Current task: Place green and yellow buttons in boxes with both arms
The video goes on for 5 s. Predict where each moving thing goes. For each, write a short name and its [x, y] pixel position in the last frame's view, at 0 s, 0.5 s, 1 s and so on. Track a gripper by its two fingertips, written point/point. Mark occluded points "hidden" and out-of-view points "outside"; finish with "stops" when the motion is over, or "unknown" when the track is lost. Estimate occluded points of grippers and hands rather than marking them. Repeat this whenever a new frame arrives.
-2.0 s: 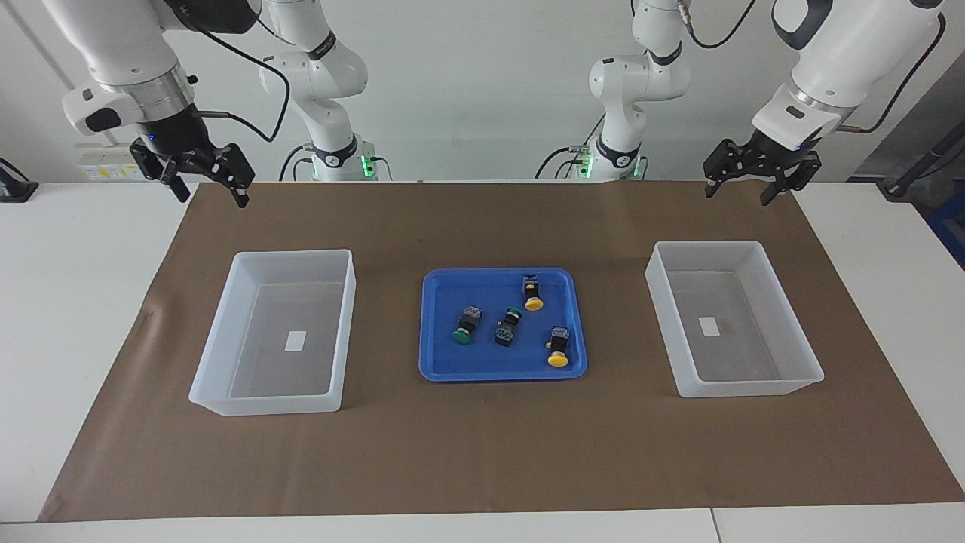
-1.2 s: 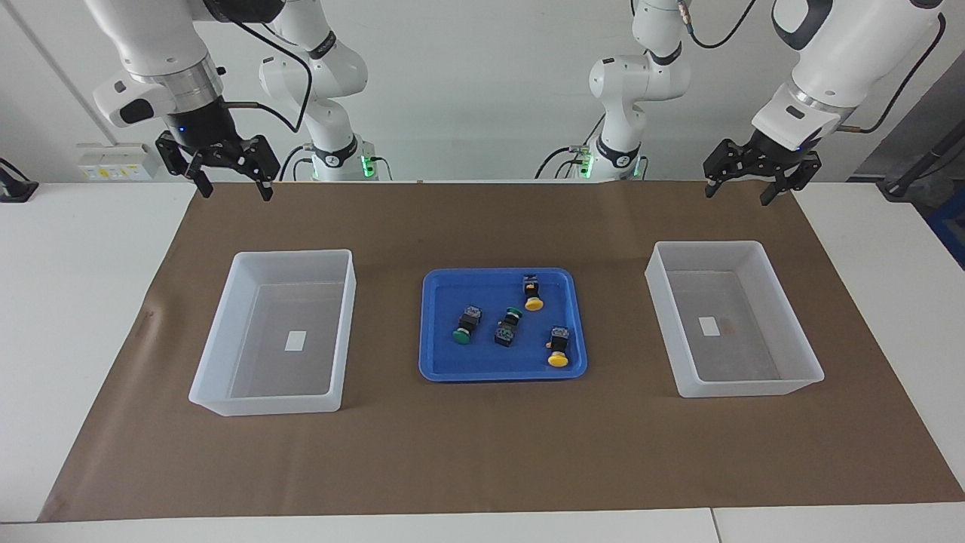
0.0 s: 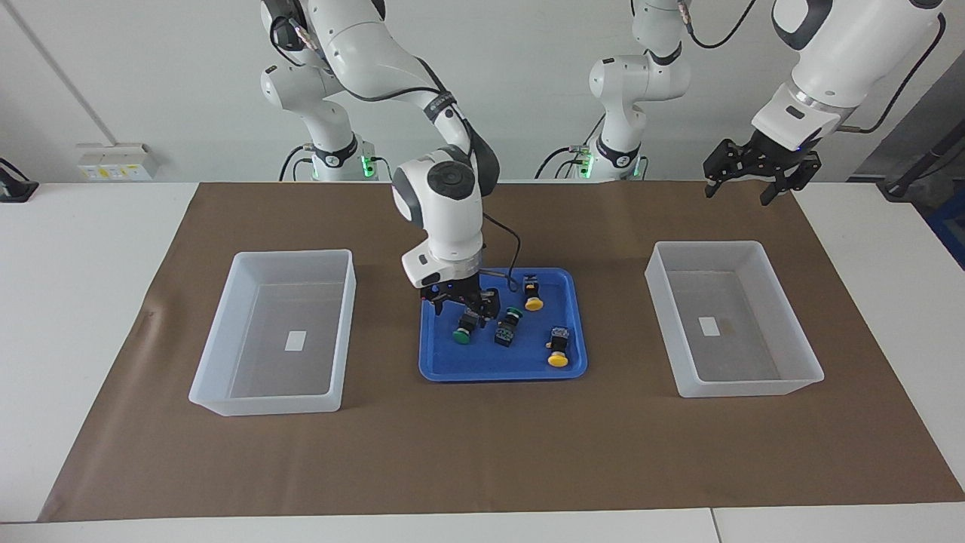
green-capped black push button: [467, 324] [467, 324] [467, 324] [461, 322] [382, 298] [286, 322] [279, 339] stops
robot's right gripper: [440, 313]/[480, 324] [446, 313]/[485, 324] [446, 314]/[484, 324] [454, 318]/[471, 323] [384, 289]/[403, 294] [266, 310]/[287, 312] [275, 336]/[294, 337] [263, 336]/[286, 338] [258, 325]/[304, 327] [317, 297]/[366, 302] [408, 307]/[453, 317]

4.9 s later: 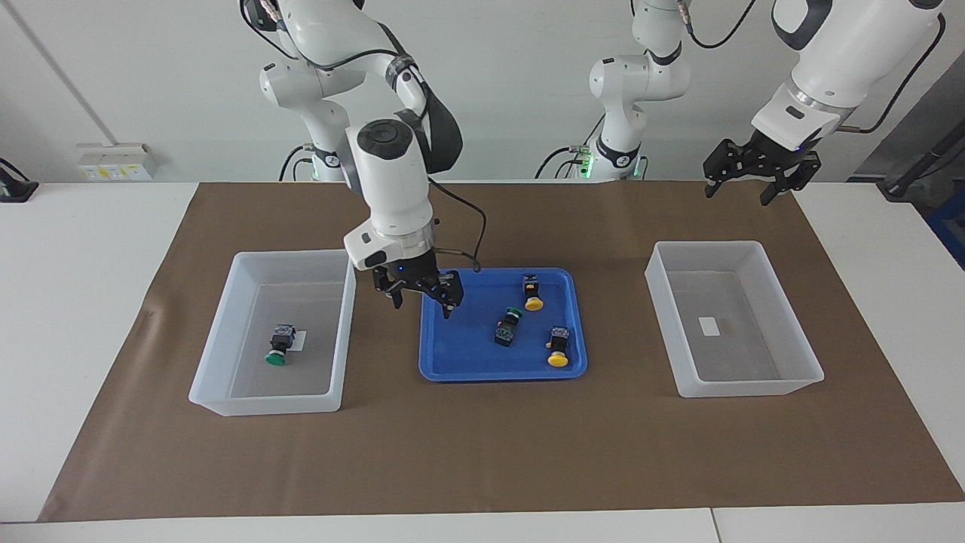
green-capped black push button: [507, 327] [507, 327] [507, 327] [507, 327] [493, 323] [392, 315] [319, 326] [309, 324] stops
yellow-capped black push button: [532, 293] [532, 293] [532, 293] [532, 293] [532, 293] [532, 293] [532, 293] [533, 293] [560, 290] [638, 294] [728, 307]
robot's left gripper: [712, 193]/[764, 200] [707, 194]/[758, 201] [651, 222]/[700, 227] [612, 246]/[659, 251] [591, 256]/[636, 262] [570, 270]/[613, 275] [532, 279]/[573, 283] [518, 290]/[551, 292] [530, 292]/[544, 293] [624, 297]/[638, 295] [727, 306]/[742, 304]
robot's right gripper: [397, 305]/[442, 314] [472, 313]/[513, 323] [491, 328]/[531, 336] [496, 331]/[522, 335] [489, 328]/[507, 331] [381, 315]/[401, 319] [310, 327]/[330, 328] [303, 326]/[321, 327] [292, 326]/[313, 327] [278, 322]/[321, 322] [249, 274]/[297, 278]

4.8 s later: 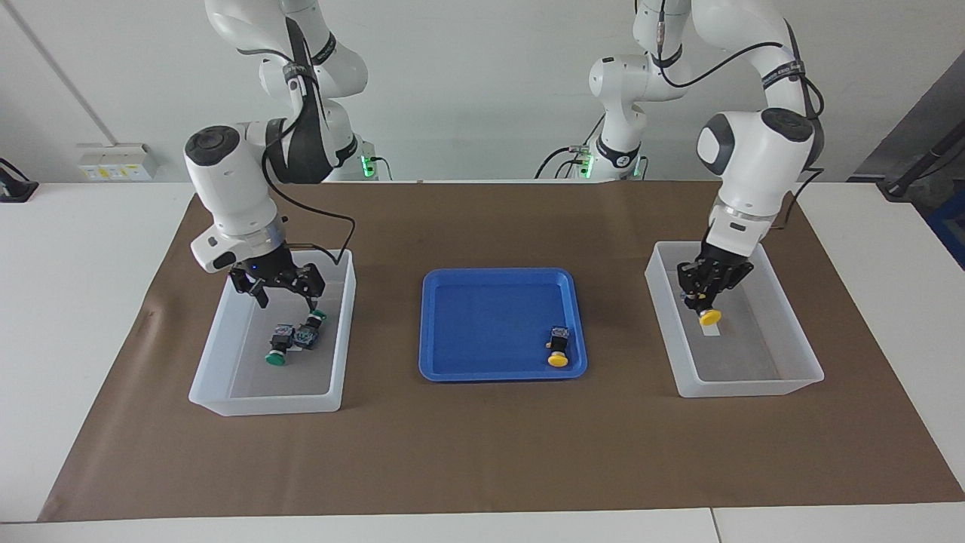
yellow-capped black push button: [706, 305] [753, 310] [731, 330] stops
yellow-capped black push button: [558, 347] [558, 347] [558, 347] [558, 347] [558, 347] [558, 347] [558, 347] [557, 347] [553, 344] [609, 332] [696, 325]
robot's left gripper: [695, 306]/[709, 304] [744, 310]/[758, 308] [723, 325]/[742, 324] [721, 308]/[765, 308] [651, 294]/[698, 296] [579, 314]/[616, 313] [549, 348]/[583, 346] [535, 345]/[568, 344] [541, 342]/[560, 341] [587, 325]/[606, 322] [683, 325]/[702, 322]
robot's right gripper: [266, 303]/[311, 305] [223, 235]/[274, 240] [186, 172]/[240, 178] [189, 173]/[243, 179] [188, 174]/[242, 181] [198, 175]/[252, 181] stops

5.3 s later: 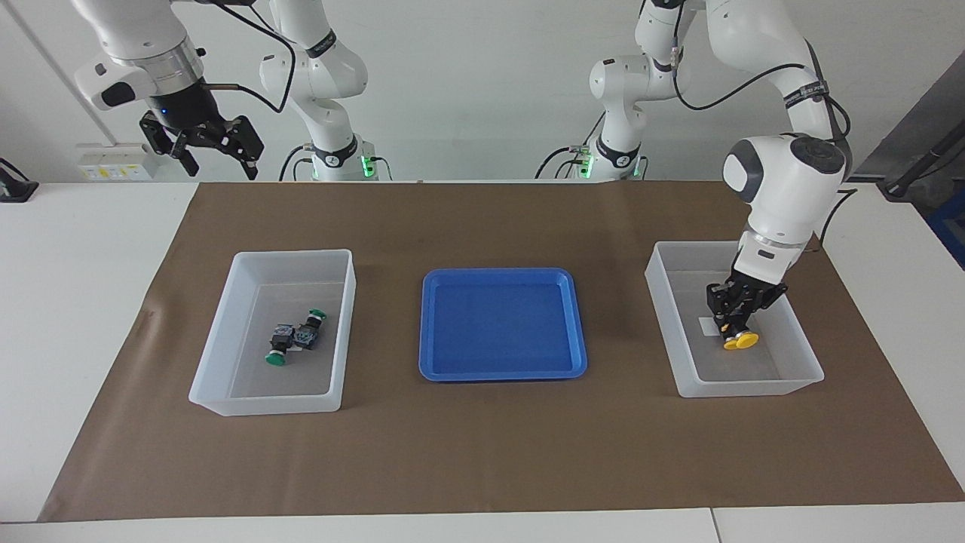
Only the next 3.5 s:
yellow-capped black push button: [739, 327] [714, 324] [701, 324] stops
robot's left gripper: [721, 325]/[740, 322] [702, 323]/[720, 322] [688, 319]/[719, 318] [706, 293]/[751, 292] [715, 234]/[766, 234] [718, 203]/[772, 204] [717, 188]/[772, 191] [716, 188]/[769, 192]

